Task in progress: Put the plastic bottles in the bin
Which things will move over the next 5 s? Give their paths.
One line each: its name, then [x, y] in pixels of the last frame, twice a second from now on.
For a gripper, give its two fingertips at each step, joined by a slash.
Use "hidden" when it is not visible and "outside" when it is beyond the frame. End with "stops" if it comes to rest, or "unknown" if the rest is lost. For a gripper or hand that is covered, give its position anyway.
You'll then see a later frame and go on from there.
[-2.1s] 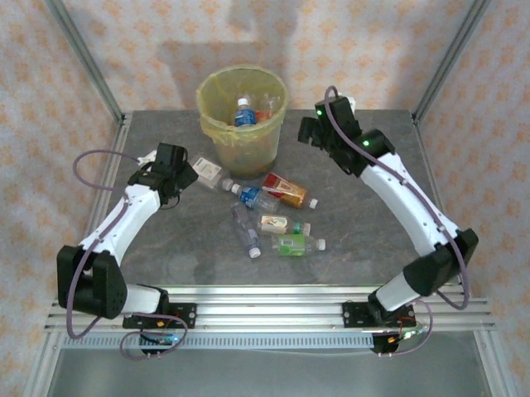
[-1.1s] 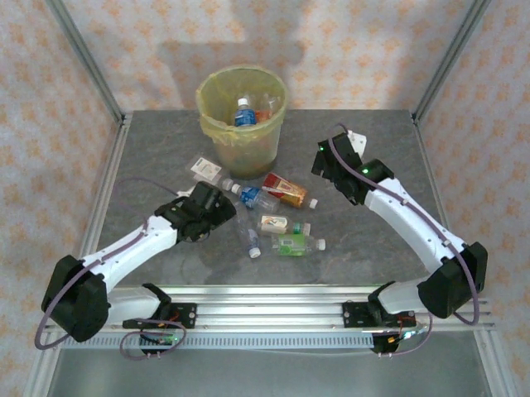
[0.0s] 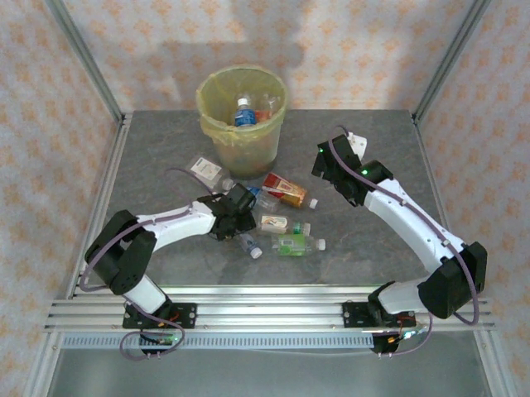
slim clear bottle with purple label: [240, 232] [232, 227] [226, 221] [225, 215] [210, 202] [194, 189] [196, 150] [205, 108] [219, 72] [231, 62] [235, 70]
robot's left gripper: [229, 230]/[248, 223] [223, 224]/[234, 218] [216, 222]/[231, 214] [220, 216]/[231, 211] [206, 212]/[217, 207] [182, 190]/[194, 184] [172, 152]/[185, 147] [197, 96]/[210, 93] [205, 61]/[218, 58] [222, 52]/[234, 51] [222, 59]/[233, 59]

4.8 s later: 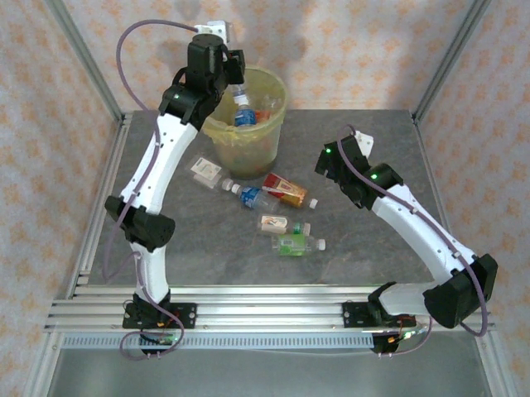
slim clear bottle with purple label: [234, 64] [238, 79] [239, 95] [233, 116] stops
green-label bottle: [296, 245] [296, 245] [296, 245] [296, 245] [296, 245] [296, 245] [296, 245] [296, 245] [296, 245] [297, 240] [308, 231]
clear bottle with green neck band: [282, 225] [282, 225] [282, 225] [282, 225] [282, 225] [282, 225] [282, 225] [282, 225] [282, 225] [284, 220] [288, 213]
robot's left gripper: [222, 55]/[234, 54] [228, 73]/[238, 72] [228, 83]/[245, 82] [218, 79]/[250, 77] [202, 68]/[237, 65] [173, 80]/[211, 71] [167, 162]/[199, 150] [174, 199]/[204, 188] stops
robot's right gripper: [329, 160]/[361, 171] [330, 162]/[361, 172] [329, 164]/[361, 174] [329, 163]/[361, 174] [328, 162]/[361, 172] [324, 169]/[356, 177] [315, 197]/[347, 202] [289, 224]/[320, 230] [284, 239]/[313, 249] [276, 242]/[304, 253] [292, 227]/[319, 239]

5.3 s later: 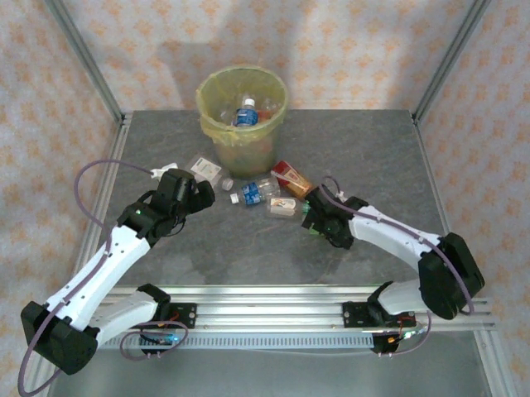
green-label bottle: [324, 225] [331, 225] [331, 225] [332, 227] [333, 231] [334, 232] [338, 214] [336, 176] [303, 133] [269, 90] [247, 95]
robot's right gripper: [313, 224]/[341, 237] [323, 213]/[345, 235] [324, 210]/[341, 235] [325, 215]/[340, 240] [328, 223]/[341, 241] [330, 229]/[340, 240] [335, 214]/[347, 222] [331, 168]/[345, 175] [297, 99]/[312, 105] [259, 74]/[272, 79] [234, 90]/[249, 93]

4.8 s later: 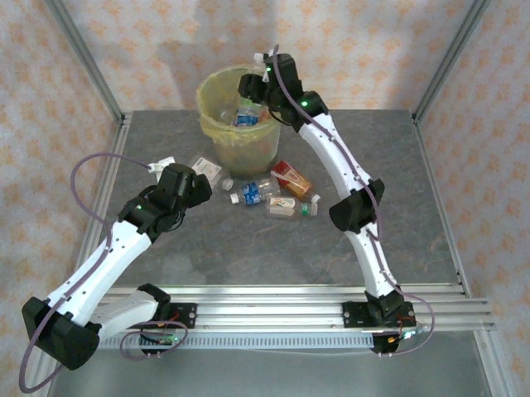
green-label bottle: [253, 88] [238, 106] [223, 112] [223, 112] [223, 112] [224, 110] stops
square clear bottle with white label: [210, 172] [210, 172] [210, 172] [210, 172] [210, 172] [210, 171] [210, 171] [196, 181] [193, 184] [192, 187] [190, 187]
robot's left gripper: [169, 194]/[200, 183] [169, 194]/[200, 182] [163, 192]/[193, 177] [171, 189]/[195, 171] [185, 190]/[206, 170] [192, 179]/[212, 159] [195, 178]/[213, 159] [181, 189]/[199, 168] [175, 184]/[195, 165] [177, 188]/[197, 170] [180, 194]/[196, 180]
robot's right gripper: [242, 84]/[255, 87] [230, 89]/[254, 92] [238, 85]/[268, 88] [280, 104]/[314, 108] [310, 140]/[343, 148] [312, 147]/[345, 156] stops

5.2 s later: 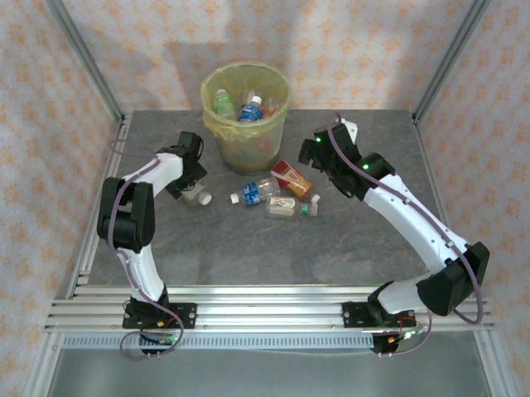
square clear bottle with white label: [189, 186] [184, 127] [196, 80] [216, 73] [236, 85] [253, 90] stops
robot's left gripper: [177, 190]/[194, 176] [163, 126]/[186, 111] [183, 73]/[207, 64] [204, 68]/[227, 63] [222, 78]/[250, 78] [209, 81]/[239, 81] [212, 81]/[240, 83] [179, 66]/[214, 64] [146, 114]/[184, 105] [137, 158]/[171, 141] [136, 165]/[168, 146]
robot's right gripper: [310, 149]/[342, 158] [315, 153]/[348, 163] [315, 156]/[347, 166] [314, 158]/[345, 168] [312, 162]/[343, 172] [312, 162]/[343, 172] [312, 164]/[342, 174] [303, 178]/[333, 180] [295, 186]/[323, 180] [290, 188]/[316, 181] [292, 184]/[313, 180]

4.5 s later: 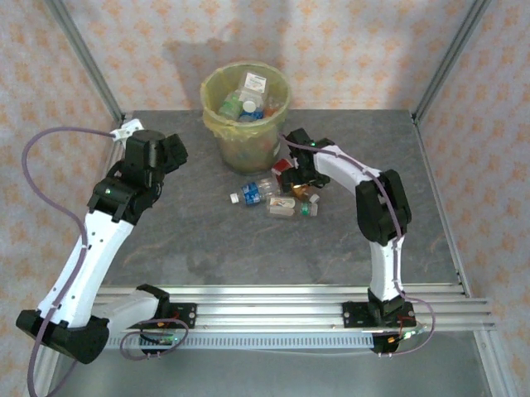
red and orange label bottle: [294, 179] [300, 175] [307, 165] [304, 107] [267, 77] [246, 79] [232, 86] [227, 93] stops
robot's left gripper: [137, 158]/[171, 142] [136, 165]/[168, 146] [138, 168]/[169, 150] [140, 169]/[172, 151] [142, 169]/[173, 151] [148, 170]/[179, 152] [151, 170]/[181, 152] [156, 163]/[187, 146] [149, 129]/[178, 109] [170, 99]/[198, 82] [170, 98]/[197, 82]
robot's right gripper: [290, 188]/[316, 181] [292, 184]/[313, 180] [301, 175]/[317, 173] [299, 113]/[318, 115] [253, 77]/[272, 78] [225, 85]/[243, 83] [221, 92]/[239, 89] [220, 97]/[245, 91] [217, 92]/[246, 86] [247, 85]/[262, 84] [245, 97]/[260, 96]

